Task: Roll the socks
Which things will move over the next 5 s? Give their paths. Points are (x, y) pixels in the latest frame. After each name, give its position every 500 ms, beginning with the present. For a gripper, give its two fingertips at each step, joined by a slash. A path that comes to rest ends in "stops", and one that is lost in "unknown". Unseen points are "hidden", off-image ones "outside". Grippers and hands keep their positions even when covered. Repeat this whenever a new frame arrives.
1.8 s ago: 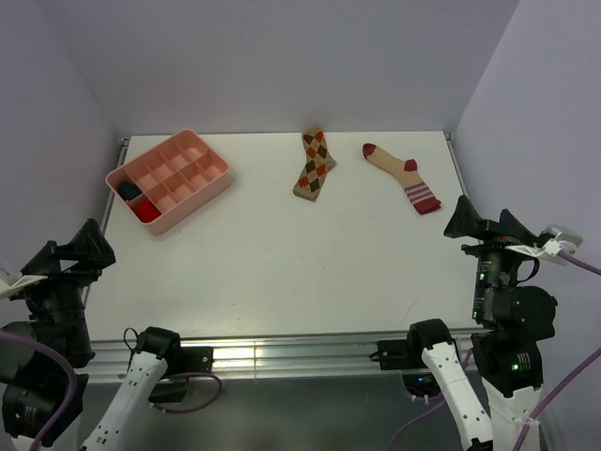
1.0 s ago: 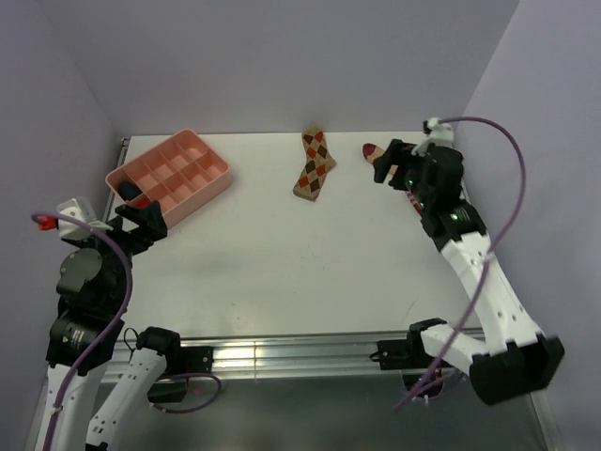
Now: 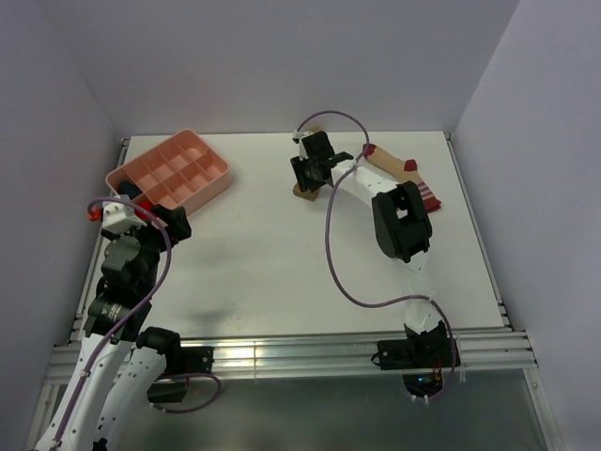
brown argyle sock: (316, 164) (314, 180) (309, 201) (303, 220) (302, 217) (302, 216) (302, 215) (302, 215) (295, 217) (290, 223) (289, 228)
robot's right gripper: (301, 188)/(311, 184) (303, 208)/(311, 206) (290, 252)/(300, 249) (295, 258)/(307, 248) (283, 256)/(293, 247) (283, 260)/(293, 247) (286, 262)/(294, 249) (282, 258)/(289, 248) (272, 256)/(279, 245) (254, 259)/(258, 248) (272, 244)/(281, 235)

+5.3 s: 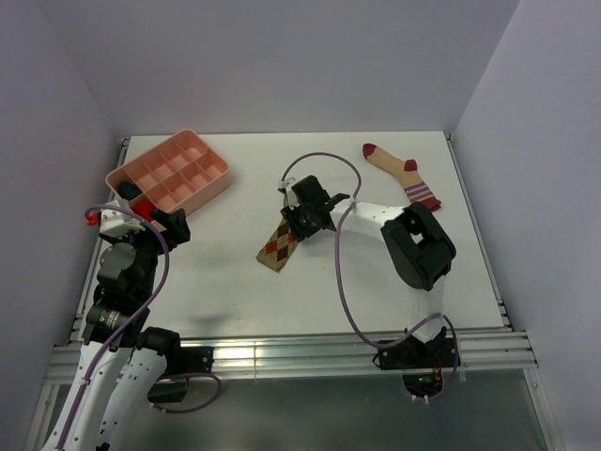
brown argyle sock: (288, 229) (284, 219) (286, 216) (287, 215) (288, 214) (288, 213) (287, 212) (288, 212) (291, 214) stops
robot's left gripper: (149, 220)/(181, 209) (149, 220)/(181, 209) (149, 220)/(180, 208) (149, 220)/(180, 208) (149, 220)/(180, 208) (149, 220)/(180, 208) (160, 217)/(192, 210) (219, 222)/(240, 227) (258, 241)/(274, 251) (274, 238)/(287, 248) (282, 241)/(294, 253)
robot's right gripper: (293, 237)/(302, 231) (288, 222)/(299, 214) (276, 254)/(286, 238) (273, 261)/(280, 247) (271, 262)/(278, 248) (276, 252)/(278, 249) (279, 250)/(279, 250) (284, 250)/(284, 250) (295, 251)/(295, 251) stops

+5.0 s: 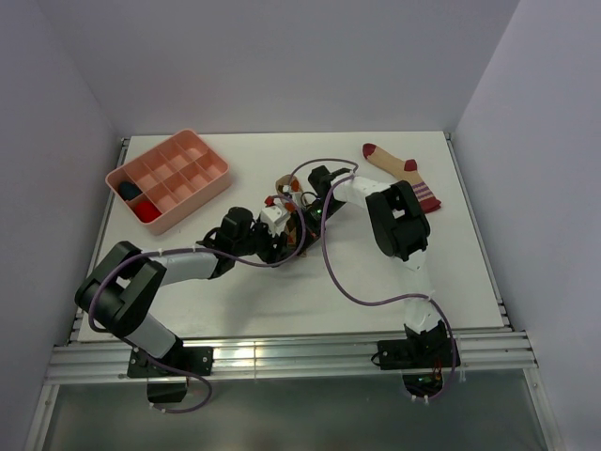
robot's left gripper: (283, 241)/(294, 254) (281, 243)/(289, 254) (283, 246)/(289, 255) (285, 249)/(291, 258) (287, 253)/(288, 254) (291, 246)/(291, 246) (286, 241)/(286, 241) (285, 248)/(285, 248) stops
robot's right gripper: (298, 253)/(298, 253) (298, 253)/(298, 253) (298, 253)/(298, 253) (298, 253)/(298, 253) (298, 254)/(298, 254) (302, 250)/(304, 249) (306, 249)/(316, 241) (294, 250)/(304, 239) (291, 257)/(296, 247) (290, 255)/(295, 246) (288, 260)/(292, 250)

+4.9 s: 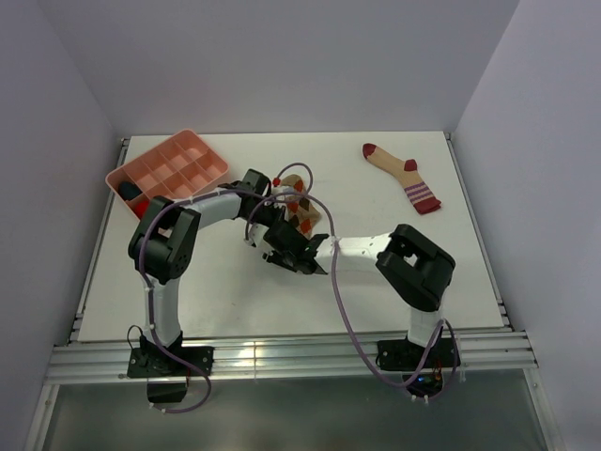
robot's left gripper: (286, 248)/(286, 248) (282, 247)/(282, 247) (273, 247)/(273, 247) (272, 247)/(272, 247) (273, 247)/(273, 247) (274, 246)/(274, 246) (276, 244)/(278, 244) (261, 235)/(277, 244) (275, 235)/(285, 247) (279, 246)/(291, 262) (285, 228)/(296, 244)
robot's right gripper: (288, 259)/(292, 250) (287, 263)/(292, 254) (276, 257)/(284, 246) (279, 252)/(286, 241) (285, 249)/(286, 247) (287, 250)/(287, 250) (293, 251)/(293, 251) (295, 251)/(295, 251) (297, 252)/(297, 252) (300, 252)/(300, 252) (304, 252)/(304, 252)

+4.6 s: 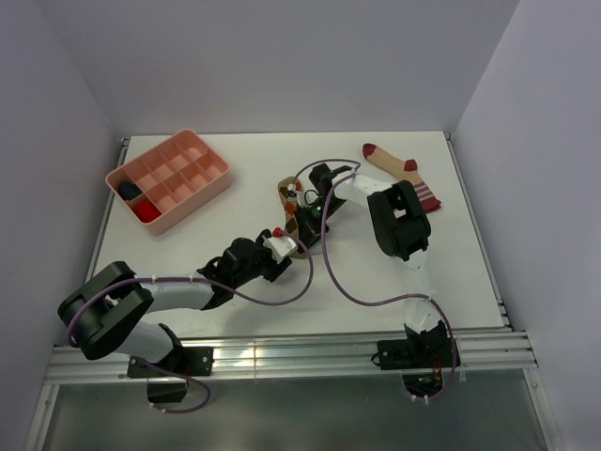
robot's left gripper: (278, 244)/(290, 259) (287, 228)/(297, 243) (290, 239)/(298, 256) (292, 246)/(299, 263) (294, 247)/(301, 263) (294, 247)/(298, 255) (300, 250)/(301, 251) (305, 251)/(305, 252) (304, 256)/(304, 256) (296, 255)/(297, 256) (291, 262)/(292, 263)
robot's right gripper: (301, 252)/(301, 252) (305, 251)/(305, 251) (307, 251)/(307, 251) (308, 251)/(308, 251) (307, 251)/(307, 251) (307, 251)/(307, 251) (308, 250)/(308, 250) (310, 244)/(315, 243) (328, 232)/(337, 230) (308, 253)/(320, 243) (295, 259)/(304, 246)

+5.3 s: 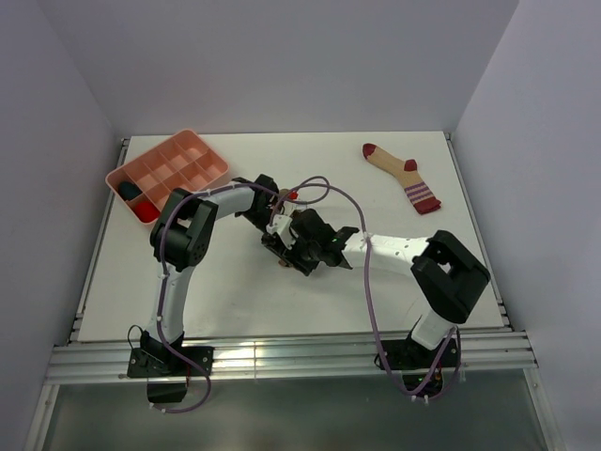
robot's left gripper: (291, 263)/(292, 263) (290, 264)/(290, 264) (287, 262)/(289, 262) (260, 225)/(270, 226) (243, 211)/(256, 216) (274, 246)/(282, 259) (286, 261)/(291, 275) (295, 254)/(298, 268) (297, 258)/(300, 270) (301, 259)/(303, 269) (304, 264)/(304, 264)
robot's right gripper: (295, 267)/(301, 256) (294, 270)/(298, 262) (296, 264)/(296, 264) (292, 268)/(292, 268) (292, 268)/(292, 268) (296, 271)/(296, 271) (300, 270)/(300, 270) (309, 266)/(309, 266) stops

